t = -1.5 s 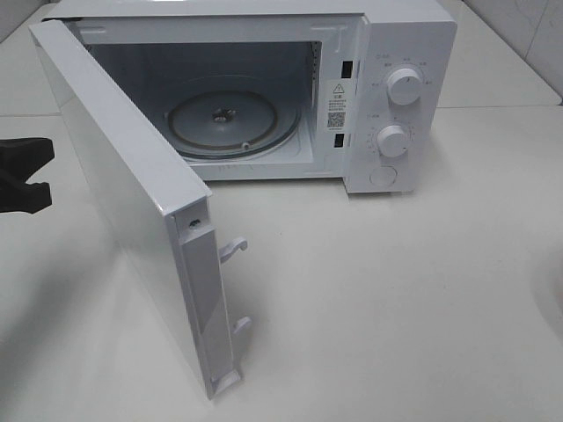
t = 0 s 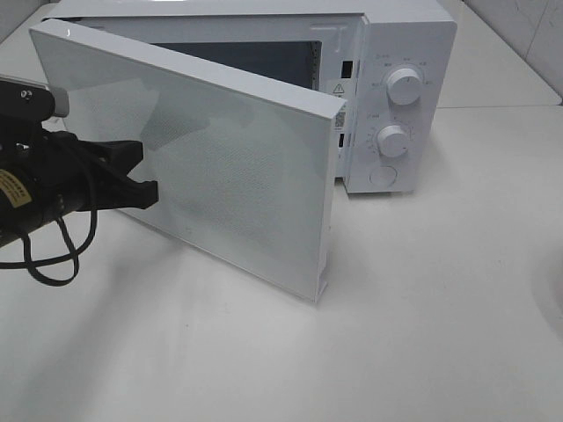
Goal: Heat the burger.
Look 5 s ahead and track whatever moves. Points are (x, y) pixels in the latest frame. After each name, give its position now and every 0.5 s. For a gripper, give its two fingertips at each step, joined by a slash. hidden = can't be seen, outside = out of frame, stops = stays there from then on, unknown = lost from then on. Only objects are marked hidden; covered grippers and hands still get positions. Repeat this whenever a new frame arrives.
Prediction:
white microwave door: (191, 157) (204, 136) (208, 122) (208, 118) (208, 115) (208, 112) stops
black robot gripper: (156, 193)/(141, 151) (194, 187)/(177, 146) (202, 154)/(180, 116) (214, 149)/(186, 115) (239, 146)/(211, 111) (264, 144)/(236, 106) (288, 140)/(261, 100) (311, 131)/(281, 85) (336, 141)/(306, 92) (334, 179)/(315, 135) (254, 190)/(241, 133)

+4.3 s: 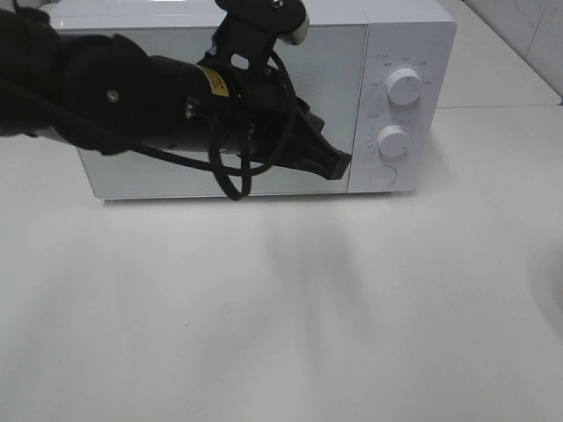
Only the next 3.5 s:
black robot gripper: (345, 165)/(320, 126) (317, 199)/(308, 148) (160, 176)/(141, 111) outside outside outside outside outside

